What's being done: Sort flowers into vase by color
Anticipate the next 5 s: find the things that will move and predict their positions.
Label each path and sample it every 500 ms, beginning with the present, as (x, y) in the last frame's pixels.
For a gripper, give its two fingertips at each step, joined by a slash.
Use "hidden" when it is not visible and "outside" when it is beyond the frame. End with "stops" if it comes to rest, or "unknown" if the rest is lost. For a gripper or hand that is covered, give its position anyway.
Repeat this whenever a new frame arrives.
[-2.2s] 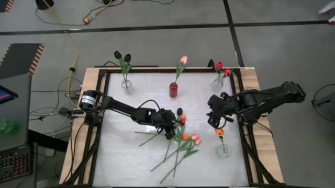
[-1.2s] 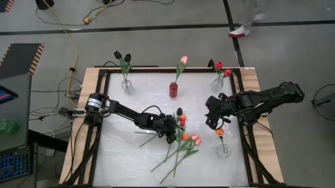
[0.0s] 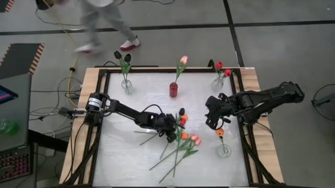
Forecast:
black tulip: (173, 131) (174, 131) (175, 130) (175, 126) (178, 108) (155, 91) (132, 75) (121, 65) (118, 60) stops
robot's left gripper: (175, 129)/(175, 129) (175, 129)/(176, 130) (175, 128)/(176, 130) (177, 127)/(178, 127) (178, 110)/(178, 110) (160, 88)/(160, 88) (136, 75)/(136, 75) (123, 63)/(123, 63) (120, 61)/(120, 61) stops

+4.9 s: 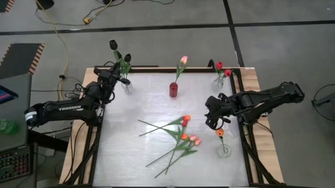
black tulip: (119, 60) (119, 68) stops
robot's left gripper: (120, 62)/(120, 62) (113, 62)/(117, 63) (110, 67)/(115, 68) (137, 88)/(140, 92) (159, 107)/(160, 112) (173, 117)/(174, 122) (178, 129)/(179, 133) (177, 136)/(178, 140) (177, 141)/(179, 144) (177, 140)/(180, 142) (178, 138)/(181, 141)

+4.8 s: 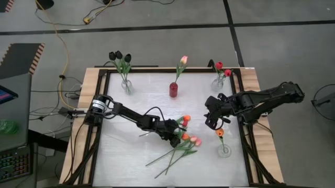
red tulip: (177, 144) (177, 144) (176, 144) (178, 138) (180, 124) (182, 98) (183, 91) (183, 91) (184, 91) (185, 92) (192, 86)
robot's left gripper: (178, 139)/(180, 142) (178, 138)/(181, 140) (180, 137)/(180, 137) (181, 135)/(181, 135) (183, 123)/(183, 123) (182, 94)/(182, 94) (184, 92)/(184, 92) (185, 93)/(185, 93) (185, 93)/(185, 94) (185, 93)/(185, 93) (184, 88)/(185, 92)
robot's right gripper: (205, 116)/(208, 109) (205, 116)/(208, 109) (205, 116)/(208, 109) (205, 116)/(208, 109) (205, 113)/(209, 106) (204, 98)/(209, 91) (188, 95)/(192, 86) (184, 94)/(188, 86) (182, 93)/(185, 86) (183, 90)/(183, 89) (189, 87)/(189, 86)

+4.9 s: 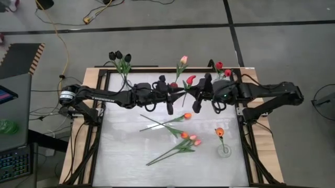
red tulip: (187, 89) (215, 75) (241, 60) (242, 62) (242, 63) (243, 64) (242, 64) (242, 65) (241, 65) (239, 65) (237, 65)
robot's right gripper: (185, 89)/(186, 87) (212, 74)/(213, 73) (236, 58)/(237, 57) (246, 49)/(247, 48) (243, 54)/(244, 54) (241, 62)/(242, 62) (240, 64)/(241, 63) (240, 63)/(241, 63) (242, 61)/(243, 61) (238, 60)/(239, 60) (237, 60)/(238, 60)

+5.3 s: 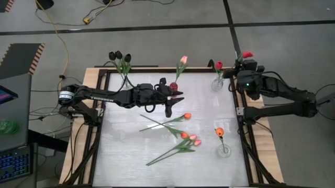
red tulip: (236, 65) (233, 65) (229, 68) (220, 71) (218, 67) stops
orange tulip: (169, 122) (169, 122) (169, 122) (169, 122) (169, 122) (169, 122) (169, 122) (169, 122) (169, 122) (169, 121) (173, 117)
robot's left gripper: (183, 94)/(184, 98) (183, 94)/(184, 98) (183, 94)/(184, 98) (181, 93)/(182, 97) (176, 94)/(177, 98) (174, 102)/(174, 106) (179, 110)/(179, 114) (178, 116)/(178, 120) (175, 118)/(176, 122) (174, 119)/(174, 121) (179, 116)/(179, 116)
robot's right gripper: (236, 60)/(238, 60) (233, 61)/(235, 61) (229, 62)/(234, 62) (228, 69)/(235, 67) (235, 70)/(241, 68) (227, 82)/(231, 78) (215, 92)/(218, 88) (206, 98)/(209, 93) (196, 102)/(200, 96) (191, 104)/(194, 98) (193, 101)/(197, 95)

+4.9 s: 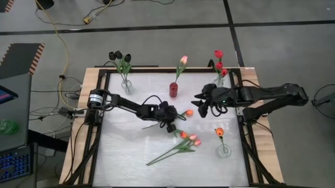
orange tulip: (171, 119) (185, 110) (198, 94) (201, 81) (205, 87) (209, 91) (212, 91) (214, 92) (219, 94) (229, 103) (236, 108)
robot's left gripper: (176, 118)/(176, 118) (191, 108)/(191, 108) (201, 93)/(201, 93) (205, 77)/(205, 77) (208, 84)/(208, 84) (210, 91)/(210, 91) (210, 90)/(210, 91) (205, 90)/(206, 95) (195, 102)/(195, 106) (194, 111)/(194, 115) (193, 113)/(193, 117)
robot's right gripper: (192, 102)/(195, 96) (198, 97)/(201, 92) (205, 95)/(207, 89) (210, 95)/(212, 89) (211, 89)/(214, 82) (210, 89)/(213, 82) (211, 87)/(212, 86) (212, 89)/(213, 88) (223, 89)/(223, 88) (232, 99)/(232, 99) (236, 104)/(236, 103)

